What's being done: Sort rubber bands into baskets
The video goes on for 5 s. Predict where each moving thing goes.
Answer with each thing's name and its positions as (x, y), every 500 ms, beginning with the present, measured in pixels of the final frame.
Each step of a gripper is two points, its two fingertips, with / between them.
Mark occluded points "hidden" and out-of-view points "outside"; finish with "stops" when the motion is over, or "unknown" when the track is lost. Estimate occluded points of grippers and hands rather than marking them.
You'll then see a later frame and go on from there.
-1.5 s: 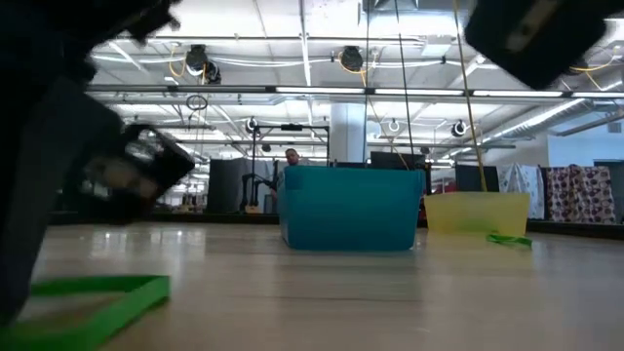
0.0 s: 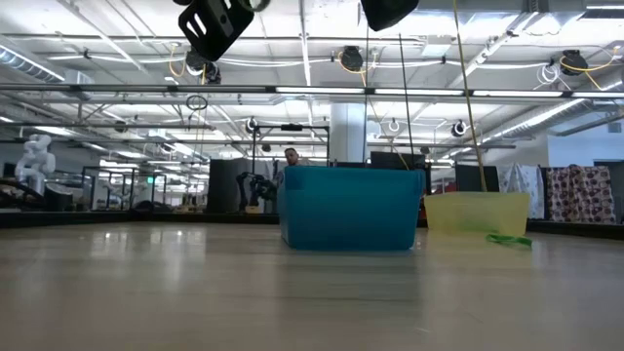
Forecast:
green rubber band: (257, 2) (290, 8) (322, 14) (457, 93) (470, 144) (478, 175) (474, 223) stops
robot's left gripper: outside outside outside (165, 128)/(155, 90) (204, 74)/(207, 47) (185, 63)/(189, 28) (127, 48)/(123, 19) (141, 80)/(127, 66) (166, 74)/(149, 58) (156, 71)/(136, 51) (147, 70)/(124, 47)
robot's right gripper: outside outside outside (463, 91)/(463, 91) (471, 137)/(471, 137) (484, 165)/(484, 165) (481, 171)/(487, 170) (449, 127)/(458, 134) outside outside outside

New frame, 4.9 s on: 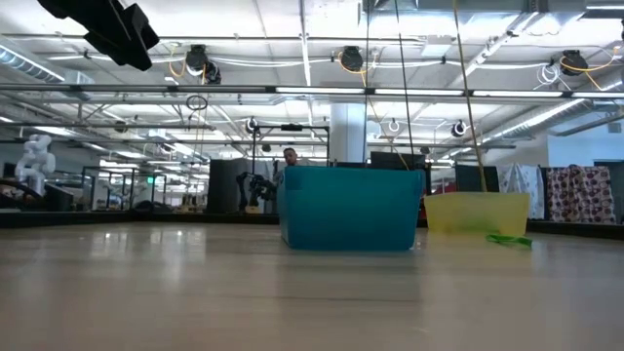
green rubber band: hidden hidden hidden hidden hidden hidden hidden hidden (484, 154) (475, 175) (474, 208)
robot's left gripper: (148, 70)/(125, 47) (136, 65)/(109, 40) (138, 65)/(111, 41) (138, 66)/(111, 42) (147, 71)/(123, 50) (157, 75)/(137, 55) (159, 74)/(139, 55) (147, 112)/(126, 98) (181, 106)/(169, 88) (186, 113)/(182, 95) (197, 118)/(197, 102)
robot's right gripper: outside outside outside outside (618, 196)/(618, 196) outside outside outside (491, 143)/(491, 143) (479, 165)/(479, 165) (474, 186)/(478, 185)

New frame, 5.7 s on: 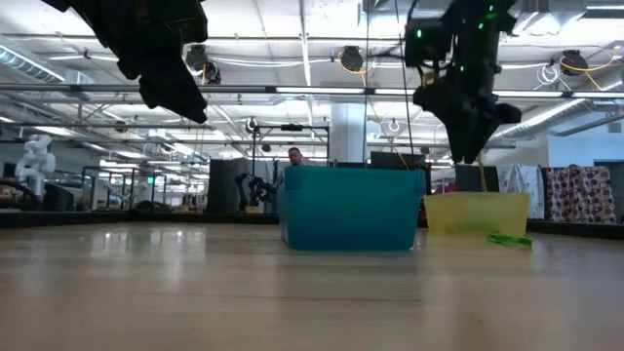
green rubber band: (509, 240) (509, 240) (497, 212) (484, 184) (472, 156) (460, 163) (475, 210) (481, 229) stops
robot's left gripper: (204, 122)/(202, 109) (209, 118)/(208, 107) (218, 110)/(218, 96) (217, 110)/(218, 96) (215, 108)/(215, 94) (193, 88)/(195, 77) (188, 64)/(193, 54) (179, 44)/(182, 28) (150, 21)/(149, 2) (148, 46)/(149, 30) (176, 46)/(174, 27)
robot's right gripper: (458, 164)/(468, 165) (490, 185)/(502, 183) (507, 238)/(522, 237) (504, 241)/(505, 241) (467, 157)/(467, 157) (459, 159)/(459, 159) (461, 162)/(466, 161) (409, 96)/(414, 100) (419, 60)/(423, 65) (420, 19)/(420, 24) (441, 32)/(441, 32)

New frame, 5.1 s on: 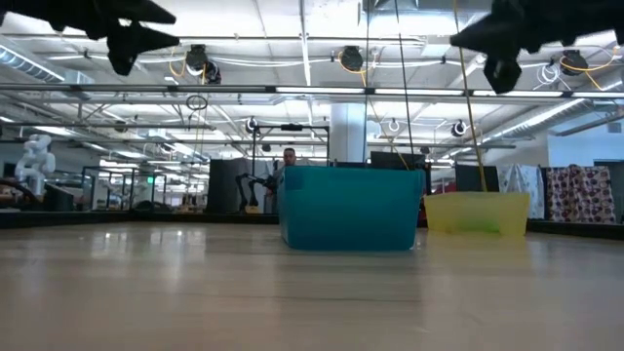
robot's left gripper: (181, 42)/(177, 22) (181, 54)/(178, 35) (180, 56)/(177, 34) (190, 74)/(184, 51) (181, 141)/(182, 126) (171, 163)/(173, 152) stops
robot's right gripper: (446, 38)/(446, 39) (478, 70)/(478, 70) (483, 100)/(483, 100) stops

